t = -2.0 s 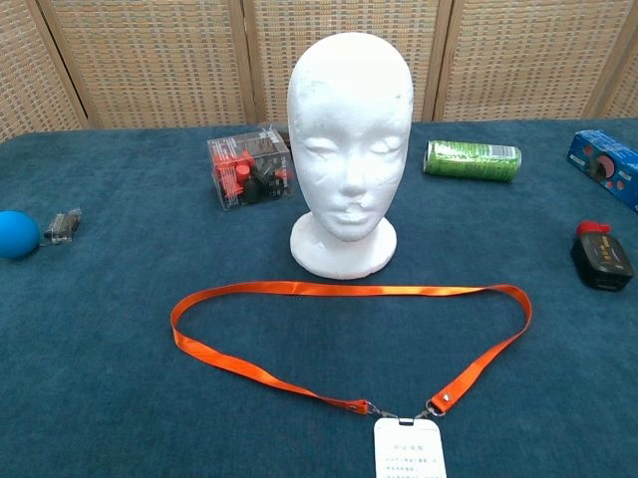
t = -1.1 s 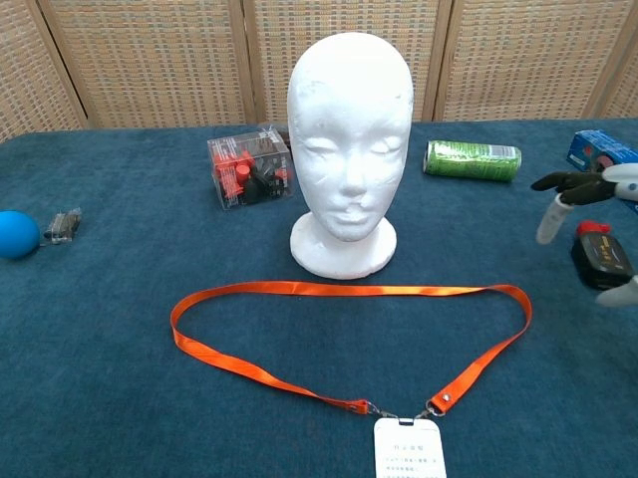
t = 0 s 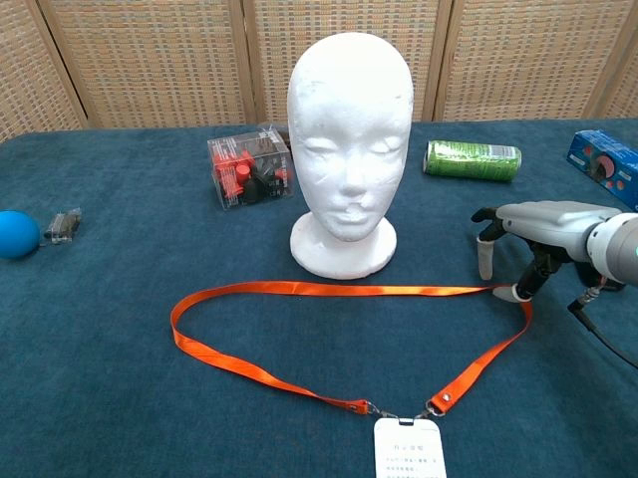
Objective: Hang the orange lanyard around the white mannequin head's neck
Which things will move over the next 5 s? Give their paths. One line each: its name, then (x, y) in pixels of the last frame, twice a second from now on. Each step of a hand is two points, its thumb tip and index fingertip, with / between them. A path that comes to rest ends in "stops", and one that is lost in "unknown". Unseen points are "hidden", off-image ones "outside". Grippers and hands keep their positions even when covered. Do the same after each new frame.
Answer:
orange lanyard with white badge: (361, 363) (361, 363) (362, 363) (364, 361) (365, 362) (366, 364) (367, 365) (367, 365) (368, 362) (369, 342) (367, 289)
left robot hand: outside outside outside (59, 258)/(107, 175) (182, 269)/(204, 237) (221, 283)/(229, 266) (235, 294)/(235, 282) (240, 295)/(235, 287) (228, 282)/(220, 274) (210, 229)/(195, 223) (203, 127)/(176, 126)
right robot hand: (495, 292)/(486, 277) (503, 297)/(497, 287) (496, 293)/(499, 286) (498, 286)/(502, 280) (501, 292)/(504, 285) (504, 297)/(508, 290) (507, 299)/(510, 292) (507, 299)/(511, 292) (516, 300)/(520, 292) (522, 268)/(524, 258) (521, 161)/(524, 149)

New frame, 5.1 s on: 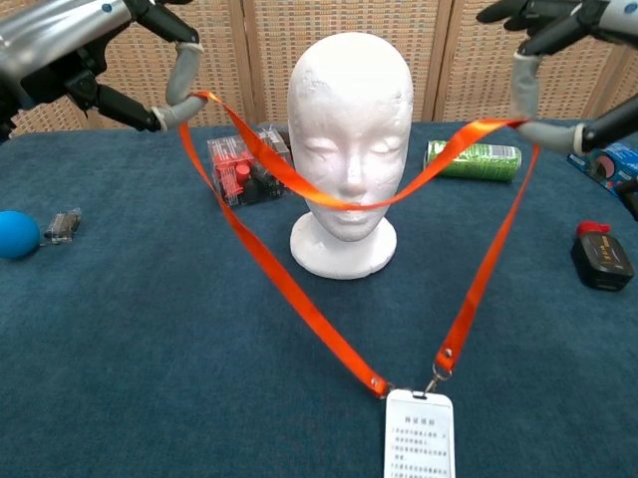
orange lanyard with white badge: (367, 274) (364, 165) (348, 123) (334, 117) (339, 228) (341, 231) (341, 231) (341, 231) (341, 231) (341, 231) (347, 237)
left robot hand: (202, 100)/(173, 101) (198, 25)/(169, 25) (206, 2)/(185, 1) (194, 27)/(179, 19) (198, 70)/(214, 0) (149, 63)/(164, 0) outside outside outside outside outside
right robot hand: (520, 129)/(523, 116) (515, 26)/(522, 11) outside outside (450, 14)/(439, 0) (529, 2)/(518, 0) outside (636, 274)/(579, 214) (534, 269)/(479, 229) (489, 281)/(441, 243) (487, 291)/(440, 257)

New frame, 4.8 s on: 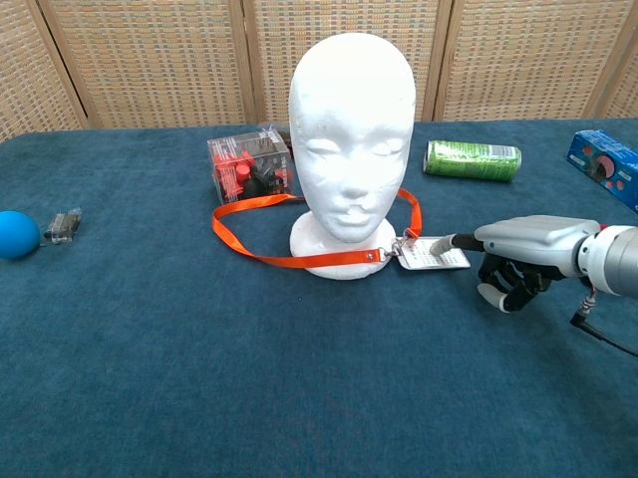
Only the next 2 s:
orange lanyard with white badge: (341, 231) (356, 250) (368, 278) (375, 313) (380, 338)
right robot hand: (480, 288)/(433, 251) (500, 307)/(449, 276) (529, 366)/(458, 335) (551, 443)/(460, 409) (541, 446)/(449, 423)

